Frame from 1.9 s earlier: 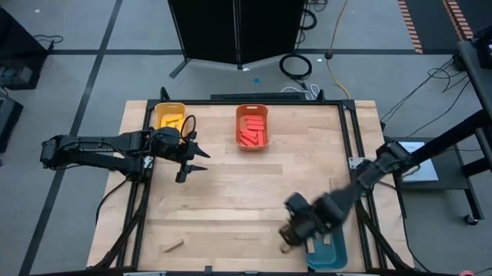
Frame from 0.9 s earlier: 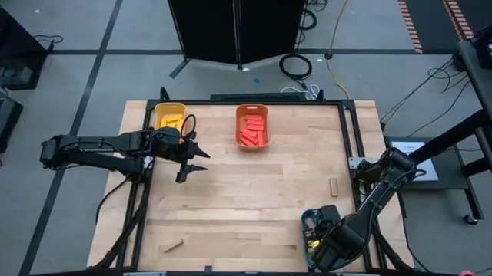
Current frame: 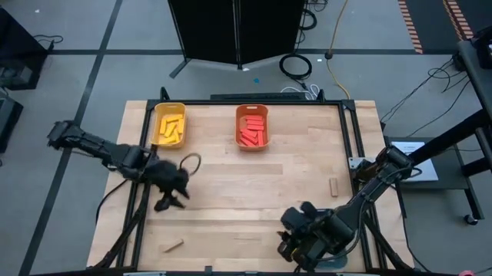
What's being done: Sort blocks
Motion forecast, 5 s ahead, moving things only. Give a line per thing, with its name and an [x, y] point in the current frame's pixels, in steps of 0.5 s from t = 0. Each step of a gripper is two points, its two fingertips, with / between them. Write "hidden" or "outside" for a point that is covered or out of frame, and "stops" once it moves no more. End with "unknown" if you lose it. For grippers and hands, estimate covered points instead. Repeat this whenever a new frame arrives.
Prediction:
plain wooden block: [174, 246] [174, 246] hidden hidden hidden [187, 238] [208, 232] [220, 230] [226, 224] [230, 221] [239, 212]
robot's left gripper: [189, 197]/[185, 207] [178, 242]/[177, 252] [180, 247]/[181, 259] [178, 239]/[180, 250] [173, 239]/[176, 250] [188, 235]/[188, 237] [210, 227]/[210, 229] [225, 227]/[225, 228] [230, 220]/[230, 222] [236, 218]/[235, 220] [237, 206]/[235, 214]
robot's right gripper: [280, 232]/[285, 224] [266, 218]/[269, 209] [260, 208]/[263, 198] [259, 205]/[261, 196] [259, 206]/[261, 197] [251, 213]/[252, 203] [227, 233]/[227, 223] [228, 233]/[229, 222] [231, 229]/[233, 219] [228, 223]/[230, 213] [231, 215]/[232, 214]

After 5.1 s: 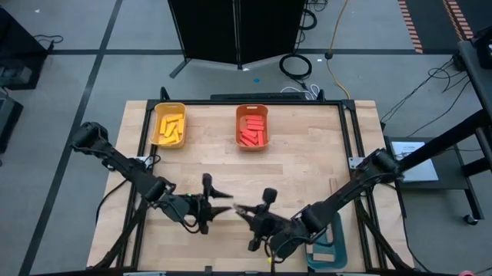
plain wooden block: [241, 210] [275, 223] [310, 237] [324, 244] stops
plain wooden block: [334, 187] [334, 187] [334, 187] [334, 187] [334, 187] [334, 187] [334, 187] [330, 188] [321, 181] [316, 176] [317, 176]
robot's left gripper: [234, 198]/[233, 208] [208, 164]/[209, 173] [214, 156]/[214, 167] [209, 135]/[209, 146] [215, 127]/[217, 137] stops
robot's right gripper: [236, 211]/[237, 209] [306, 202]/[307, 201] [315, 236]/[317, 234] [319, 238]/[326, 233] [317, 179]/[324, 176] [334, 182]/[342, 179] [329, 180]/[336, 178] [329, 184]/[336, 182] [309, 169]/[316, 167] [315, 177]/[321, 174] [313, 177]/[320, 174]

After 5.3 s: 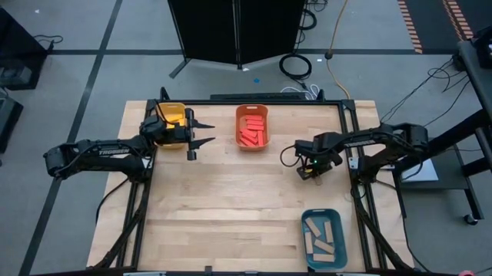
plain wooden block: [317, 176] [308, 193] [322, 221] [327, 231] [321, 229] stops
robot's left gripper: [215, 128]/[215, 137] [215, 129]/[215, 139] [215, 132]/[215, 142] [213, 133]/[213, 143] [214, 135]/[213, 146] [214, 135]/[212, 146] [215, 135]/[214, 145] [218, 149]/[219, 158] [204, 146]/[205, 154] [197, 143]/[199, 151] [190, 137]/[193, 143]
robot's right gripper: [313, 177]/[318, 175] [295, 185]/[298, 183] [321, 224]/[327, 223] [329, 229]/[335, 229] [328, 230]/[336, 230] [317, 227]/[329, 223] [295, 187]/[301, 178] [272, 170]/[273, 167] [271, 153]/[271, 153] [290, 147]/[290, 147] [299, 149]/[299, 149]

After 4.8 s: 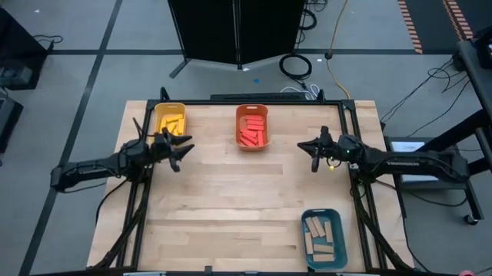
robot's right gripper: [296, 144]/[296, 144] [304, 149]/[304, 149] [305, 145]/[305, 145] [305, 145]/[305, 145] [304, 153]/[304, 153] [304, 165]/[304, 165] stops

